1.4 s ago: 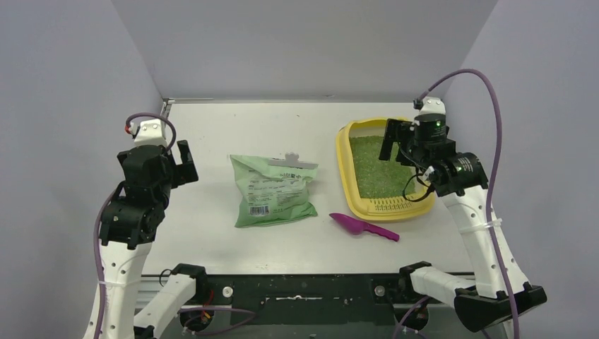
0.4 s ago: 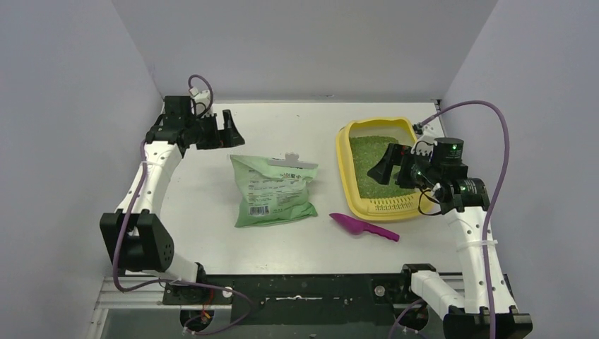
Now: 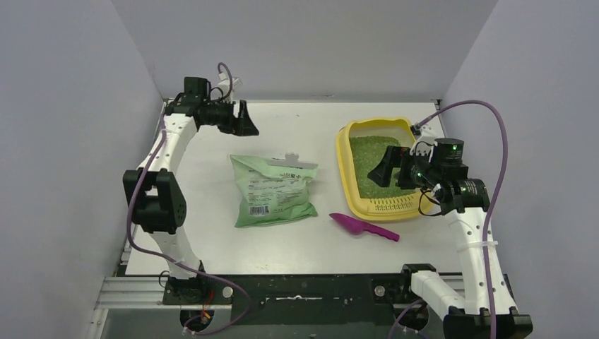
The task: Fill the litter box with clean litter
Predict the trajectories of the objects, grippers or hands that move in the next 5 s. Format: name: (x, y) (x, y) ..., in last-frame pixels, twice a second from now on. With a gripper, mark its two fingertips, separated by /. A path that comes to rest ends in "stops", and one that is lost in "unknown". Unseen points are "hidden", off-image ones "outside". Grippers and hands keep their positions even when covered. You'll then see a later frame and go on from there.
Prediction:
green litter bag: (273, 190) (274, 196) (274, 202) (273, 210) (272, 216) stops
grey bag clip: (292, 162) (294, 168) (295, 175) (296, 186) (294, 200) stops
robot's left gripper: (246, 129)/(259, 133) (254, 158)/(265, 163) (260, 177)/(261, 178) (256, 198)/(257, 200) (252, 208)/(253, 210) stops
robot's right gripper: (369, 175)/(395, 175) (370, 179)/(396, 179) (370, 180)/(396, 181) (347, 191)/(371, 187) (314, 211)/(335, 186) (300, 228)/(309, 195) (298, 216)/(304, 184) (298, 210)/(301, 189) (295, 209)/(296, 197) (296, 207)/(297, 198) (295, 210)/(297, 192)

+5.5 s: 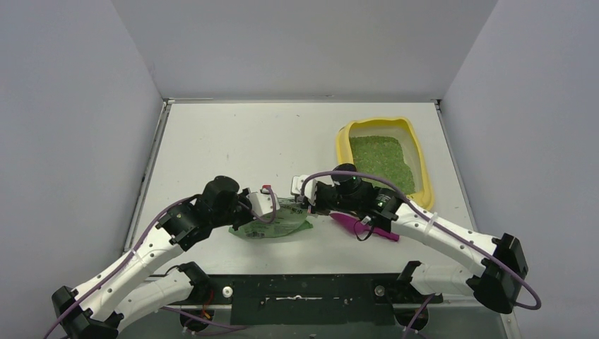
green litter bag: (272, 217) (275, 217) (275, 217) (274, 217) (274, 216) (274, 216) (273, 216) (273, 215) (274, 211) (278, 210) (272, 199)
grey bag clip: (295, 201) (313, 191) (329, 226) (328, 247) (327, 251) stops
robot's left gripper: (256, 208)/(256, 210) (255, 207)/(256, 209) (254, 207)/(255, 209) (253, 206)/(254, 208) (253, 205)/(254, 207) (253, 206)/(254, 207) (253, 206)/(254, 208) (238, 191)/(251, 207) (225, 198)/(247, 199) (264, 184)/(265, 184) (260, 168)/(261, 167)
robot's right gripper: (298, 202)/(299, 197) (320, 193)/(323, 188) (334, 227)/(337, 224) (328, 243)/(332, 241) (324, 248)/(328, 246) (321, 237)/(335, 229) (309, 215)/(321, 192) (298, 198)/(299, 196) (303, 200)/(304, 199) (302, 204)/(306, 201) (292, 198)/(305, 173)

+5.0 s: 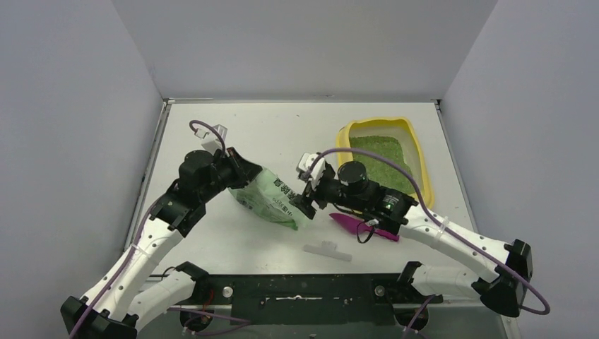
green litter bag: (271, 199) (268, 206) (266, 209) (265, 209) (265, 209) (265, 209) (265, 209) (268, 205) (270, 201) stops
robot's left gripper: (259, 166)/(261, 166) (254, 166)/(255, 165) (252, 167)/(253, 167) (251, 167)/(253, 167) (250, 166)/(252, 166) (250, 166)/(252, 165) (251, 166)/(253, 165) (240, 164)/(255, 161) (262, 184)/(269, 184) (264, 189)/(270, 190) (269, 199)/(275, 199)
robot's right gripper: (291, 199)/(303, 173) (268, 206)/(282, 181) (255, 192)/(276, 175) (248, 196)/(261, 190) (240, 201)/(258, 191) (249, 196)/(256, 192) (246, 198)/(250, 196) (259, 187)/(261, 186) (267, 184)/(268, 184) stops

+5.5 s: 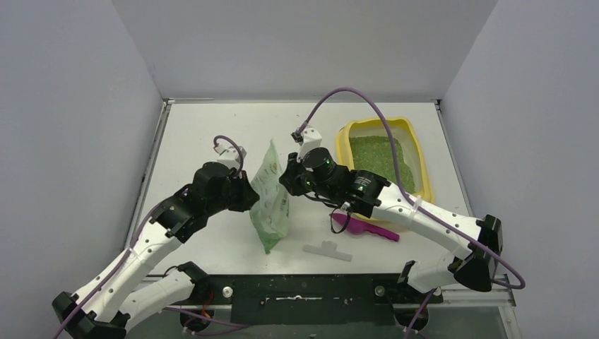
green litter bag: (271, 199) (273, 199) (275, 199) (275, 199) (273, 200) (272, 200) (273, 201) (279, 191) (287, 175) (292, 171) (298, 163)
robot's left gripper: (257, 195)/(259, 195) (263, 188)/(274, 191) (285, 195)/(293, 198) (283, 201)/(291, 204) (269, 189)/(271, 189) (262, 182)/(264, 182) (261, 184)/(263, 185) (240, 179)/(254, 181) (220, 180)/(239, 180) (224, 184)/(243, 184) (230, 188)/(249, 189)
robot's right gripper: (281, 179)/(283, 178) (295, 180)/(297, 179) (294, 180)/(296, 179) (292, 180)/(294, 180) (297, 173)/(299, 173) (282, 181)/(302, 175) (281, 196)/(294, 192) (306, 171)/(308, 171) (290, 159)/(291, 158) (307, 154)/(318, 150) (335, 160)/(353, 154)

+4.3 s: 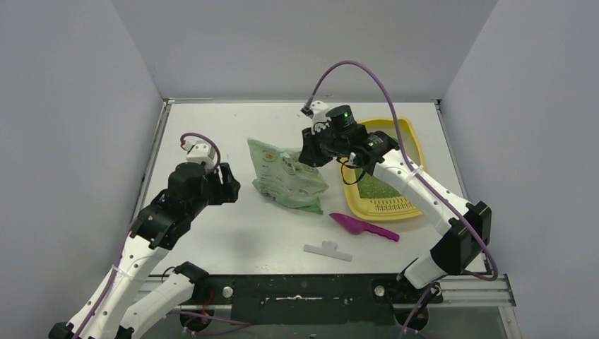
green litter bag: (289, 176) (298, 163) stops
magenta plastic scoop: (363, 227) (363, 227) (363, 227) (363, 227) (363, 227) (363, 227) (360, 226) (346, 225) (324, 223) hidden (308, 211)
robot's left gripper: (219, 183)/(238, 183) (229, 186)/(248, 186) (236, 191)/(254, 193) (259, 197)/(274, 200) (256, 201)/(271, 204) (253, 203)/(267, 206) (249, 204)/(264, 206) (248, 203)/(264, 204) (270, 203)/(283, 199) (279, 210)/(288, 209) (287, 211)/(289, 211)
robot's right gripper: (300, 159)/(303, 158) (323, 149)/(339, 144) (342, 211)/(359, 205) (333, 226)/(348, 215) (330, 224)/(342, 210) (331, 222)/(339, 211) (336, 218)/(337, 216) (320, 212)/(321, 210) (296, 224)/(296, 221) (291, 221)/(291, 218) (290, 221)/(290, 219)

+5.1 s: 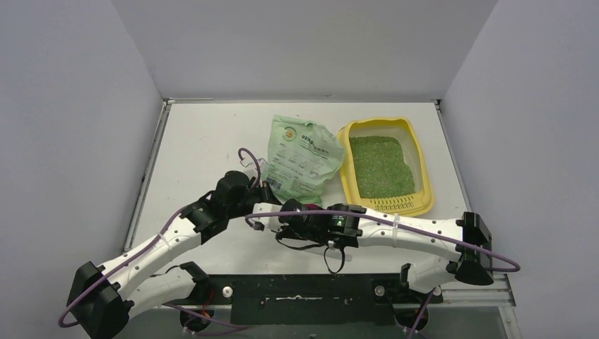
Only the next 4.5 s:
magenta plastic scoop: (308, 211) (305, 205) (303, 200) (302, 191) (302, 183) stops
robot's left gripper: (288, 211)/(289, 211) (285, 207)/(286, 207) (274, 200)/(275, 200) (273, 194)/(274, 194) (272, 184)/(273, 184) (277, 183)/(277, 183) (276, 183)/(277, 183) (277, 179)/(278, 179) stops
robot's right gripper: (290, 221)/(290, 219) (290, 227)/(302, 200) (347, 170)/(377, 170) (343, 175)/(362, 183) (334, 171)/(341, 177) (332, 172)/(334, 175) (327, 177)/(328, 179) stops

